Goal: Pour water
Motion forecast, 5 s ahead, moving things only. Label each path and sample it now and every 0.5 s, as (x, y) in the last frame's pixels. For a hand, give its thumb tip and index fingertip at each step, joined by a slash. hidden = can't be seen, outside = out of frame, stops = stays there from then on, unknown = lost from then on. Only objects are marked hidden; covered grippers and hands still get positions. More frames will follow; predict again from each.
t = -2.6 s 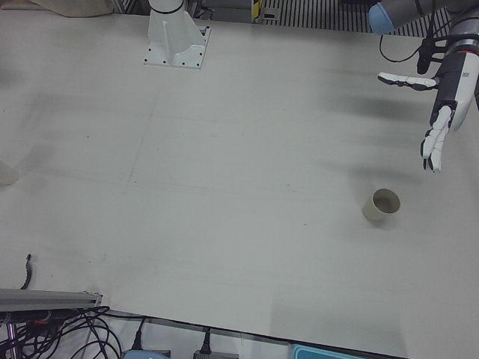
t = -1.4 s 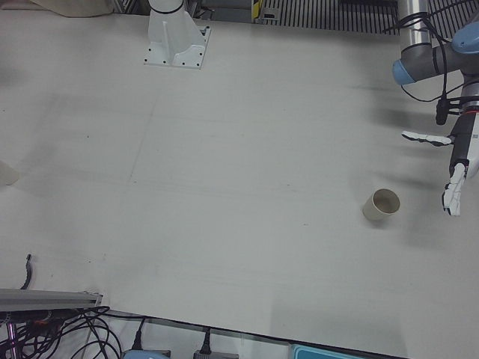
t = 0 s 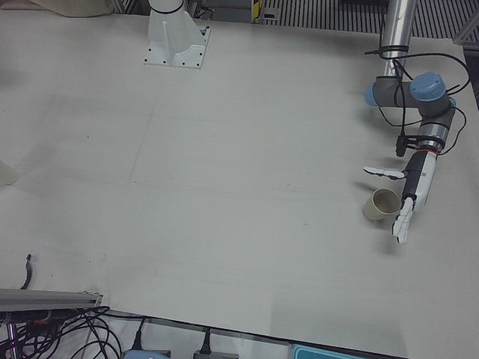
beige cup: (382, 204) (382, 204) (382, 204) (382, 204) (380, 200) (377, 197) (378, 197) (378, 197) (379, 196) (383, 188) (387, 179)
right robot hand: (364, 169)/(395, 234) (364, 174)/(393, 239) (365, 179)/(390, 240) (365, 186)/(385, 233) (364, 184)/(380, 222) (362, 182)/(375, 212) (362, 180)/(370, 215) (362, 178)/(366, 218) (362, 179)/(370, 207) (366, 177)/(372, 199) (370, 175)/(375, 191)

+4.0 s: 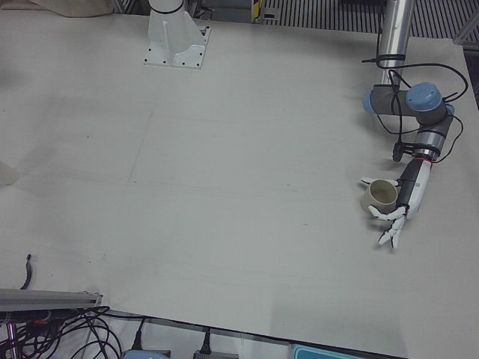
beige cup: (379, 196) (383, 188) (387, 179) (389, 172) (382, 169) (375, 165) (381, 161) (384, 157) (386, 154) (388, 150) (389, 150)
right robot hand: (362, 179)/(370, 207) (366, 177)/(372, 199) (370, 175)/(375, 191) (371, 173)/(375, 183) (364, 168)/(368, 179) (358, 164)/(361, 175) (362, 160)/(366, 171) (365, 156)/(369, 167) (368, 153)/(371, 164) (370, 150)/(374, 161) (370, 150)/(374, 160)

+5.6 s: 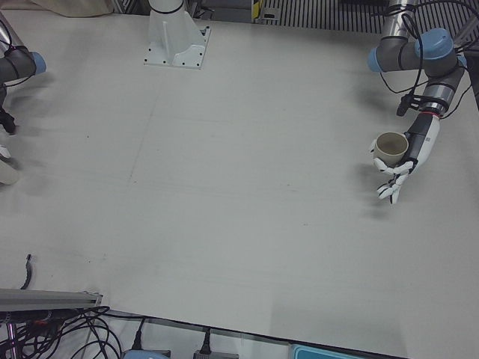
beige cup: (390, 150) (391, 149) (392, 146) (393, 143) (388, 136) (351, 133) (287, 135) (226, 131) (169, 120) (129, 113) (127, 113)
off-white cup: (3, 173) (3, 173) (2, 168) (1, 163) hidden hidden hidden hidden hidden hidden hidden
right robot hand: (370, 150)/(375, 159) (371, 149)/(376, 159) (373, 147)/(377, 156) (374, 144)/(378, 153) (369, 138)/(373, 147) (335, 133)/(335, 143) (279, 129)/(270, 143) (222, 123)/(209, 138) (166, 112)/(152, 127) (127, 105)/(113, 119) (125, 105)/(112, 120)
left robot hand: (9, 156)/(0, 187) (14, 154)/(1, 185) (13, 154)/(3, 182) (10, 155)/(6, 179) outside outside outside outside outside outside outside

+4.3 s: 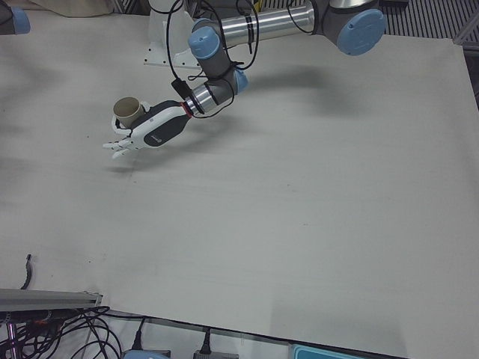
beige cup: (129, 113) (128, 113) (126, 112) (124, 112) (139, 128) (155, 144) (220, 154) (294, 163) (320, 172) (328, 182) (331, 190)
off-white cup: hidden hidden hidden (72, 87) (40, 93) (6, 99) hidden hidden hidden hidden hidden
right robot hand: (128, 105)/(114, 119) (126, 105)/(113, 119) (124, 105)/(111, 120) (122, 105)/(110, 120) (137, 119)/(124, 135) (152, 134)/(139, 149) (215, 145)/(204, 161) (287, 154)/(279, 172) (316, 154)/(315, 186) (329, 149)/(337, 201) (345, 144)/(362, 214)
left robot hand: outside outside outside (68, 82)/(82, 113) (38, 86)/(49, 109) (7, 91)/(15, 105) outside outside outside outside outside

